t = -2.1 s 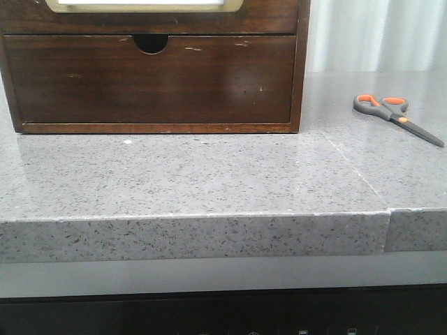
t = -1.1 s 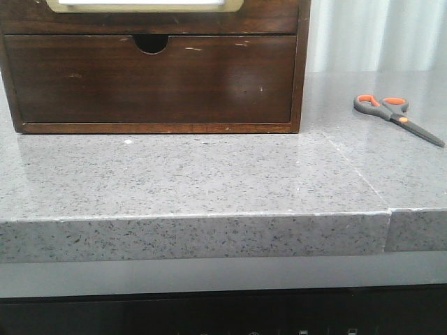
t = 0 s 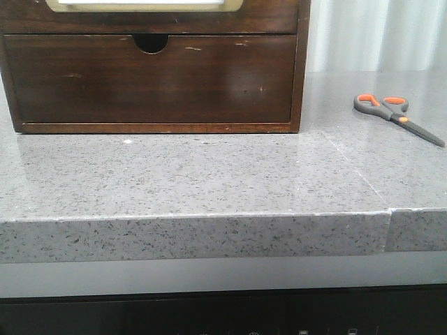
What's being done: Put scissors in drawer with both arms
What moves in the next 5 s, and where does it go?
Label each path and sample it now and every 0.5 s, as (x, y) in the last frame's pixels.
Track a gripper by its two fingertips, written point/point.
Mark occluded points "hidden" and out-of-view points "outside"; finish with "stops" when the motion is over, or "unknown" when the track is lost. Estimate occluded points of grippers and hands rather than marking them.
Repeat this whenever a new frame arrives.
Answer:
wooden drawer with white handle: (149, 15) (149, 15) (149, 15) (149, 15) (149, 15) (149, 15) (149, 15) (150, 15) (157, 17) (168, 24) (173, 29)
left gripper: outside outside outside outside (34, 54)/(31, 51) (55, 45)/(51, 42) (82, 30)/(78, 27) (82, 13)/(78, 10) (68, 10)/(64, 7) outside outside

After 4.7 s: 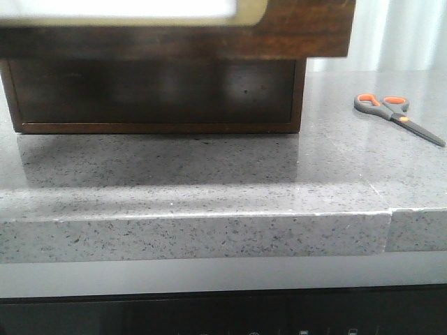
grey and orange scissors: (395, 117) (395, 117) (395, 117) (395, 117) (395, 117) (395, 117) (395, 117) (397, 106) (399, 86) (401, 66) hidden
right gripper: outside outside outside outside outside outside (404, 103)/(446, 100) (398, 102)/(440, 100) (406, 89)/(433, 89) (414, 76)/(427, 78) outside

